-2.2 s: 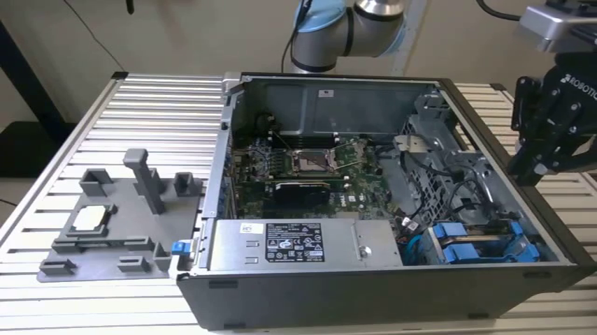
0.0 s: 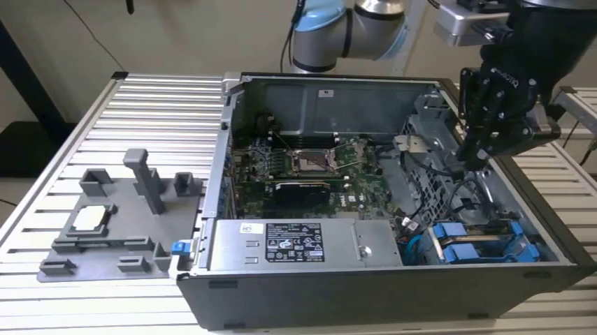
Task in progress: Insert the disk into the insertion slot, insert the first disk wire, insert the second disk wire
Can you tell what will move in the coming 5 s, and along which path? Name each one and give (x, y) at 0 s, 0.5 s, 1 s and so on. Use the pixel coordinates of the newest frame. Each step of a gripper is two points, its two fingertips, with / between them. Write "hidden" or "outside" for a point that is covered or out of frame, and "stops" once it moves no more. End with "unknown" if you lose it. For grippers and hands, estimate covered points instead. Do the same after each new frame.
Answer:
gripper: (464, 160)/(471, 169) (451, 160)/(457, 169) (449, 160)/(455, 169) (450, 161)/(456, 170) (451, 162)/(457, 170) (447, 160)/(453, 168) (448, 164)/(455, 172) (446, 169)/(453, 177) (446, 172)/(452, 180) stops

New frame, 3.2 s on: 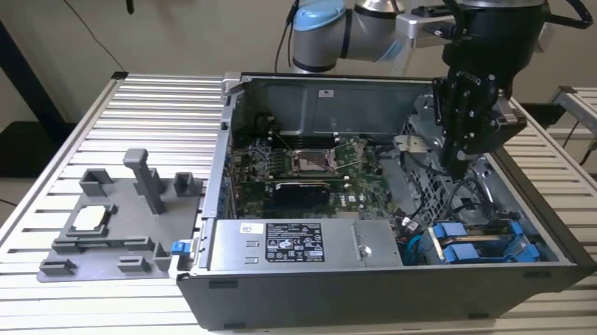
gripper: (448, 166)/(455, 174) (445, 171)/(452, 179) (446, 173)/(453, 180) (447, 175)/(452, 180) (448, 176)/(451, 179) (449, 177)/(451, 179) (449, 177)/(453, 182) (448, 179)/(454, 185) (450, 180)/(453, 183) stops

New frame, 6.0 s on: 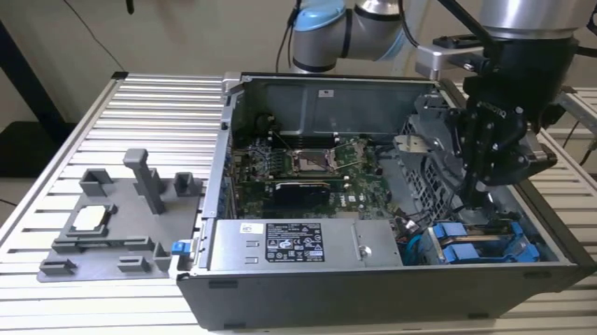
black disk cable: (439, 183) (446, 188) (452, 194) (453, 195) (451, 193) (444, 186) (441, 184) (442, 184) (443, 185) stops
gripper: (470, 201)/(473, 204) (480, 212)/(483, 215) (488, 224)/(492, 227) (488, 225)/(492, 229) (480, 216)/(483, 219) (474, 206)/(476, 210) (469, 198)/(471, 202) (472, 199)/(474, 203) (476, 201)/(479, 205) (481, 204)/(484, 208) (481, 208)/(484, 213)

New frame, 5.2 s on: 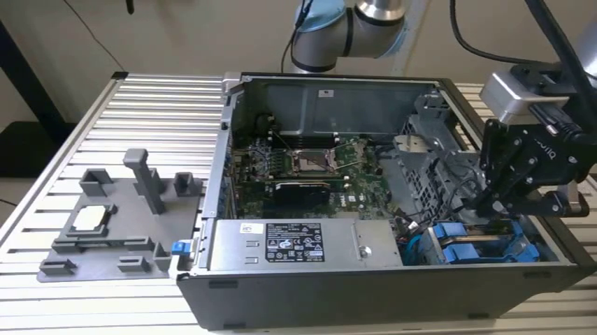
gripper: (481, 210)/(483, 214) (479, 212)/(481, 217) (478, 213)/(481, 217) (479, 213)/(481, 218) (478, 214)/(481, 219) (479, 216)/(481, 220) (478, 217)/(480, 221) stops

